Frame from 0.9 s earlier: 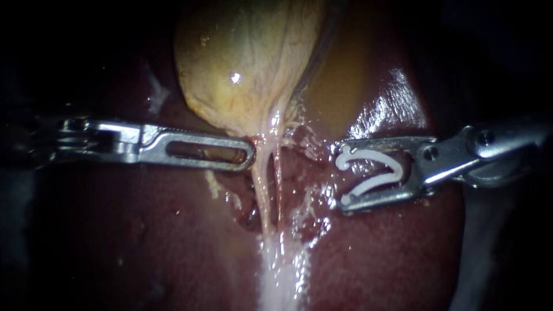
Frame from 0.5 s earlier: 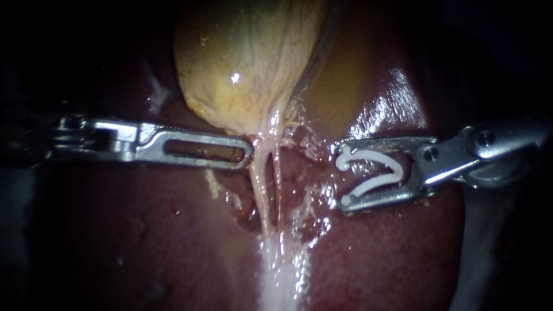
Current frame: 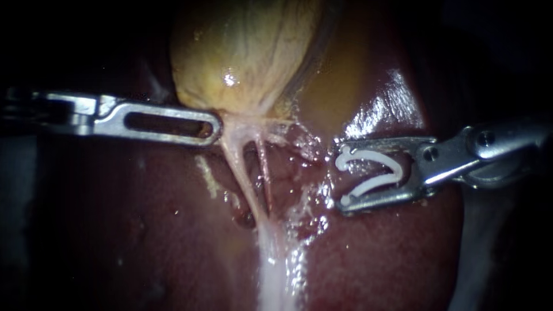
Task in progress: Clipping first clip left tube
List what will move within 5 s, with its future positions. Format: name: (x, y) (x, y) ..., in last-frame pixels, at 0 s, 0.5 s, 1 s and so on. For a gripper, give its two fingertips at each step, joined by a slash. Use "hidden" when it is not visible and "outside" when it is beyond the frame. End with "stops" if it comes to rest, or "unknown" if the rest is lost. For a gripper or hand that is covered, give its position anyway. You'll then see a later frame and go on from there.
white surgical clip: (369, 175) (368, 175) (332, 182) (295, 188) (264, 196) (254, 211) (247, 226) (246, 234) (246, 236) (244, 236) (240, 231)
pale pink cystic duct: (244, 180) (237, 177) (235, 178) (233, 179) (232, 180) (234, 183) (236, 185) stops
left gripper: (220, 126)/(217, 130) (209, 124)/(206, 128) (211, 127)/(208, 130) (212, 129)/(210, 132) (214, 131)/(211, 134) (216, 132)/(213, 134) (218, 132)/(215, 134) (220, 131)/(217, 134) stops
right gripper: (335, 147)/(338, 210) (334, 147)/(337, 210) (300, 155)/(300, 216) (266, 163)/(262, 222) (237, 172)/(231, 229) (227, 187)/(222, 244) (220, 203)/(217, 257) (219, 213)/(217, 262) (219, 214)/(217, 264) (217, 217)/(215, 262) (214, 222)/(212, 252)

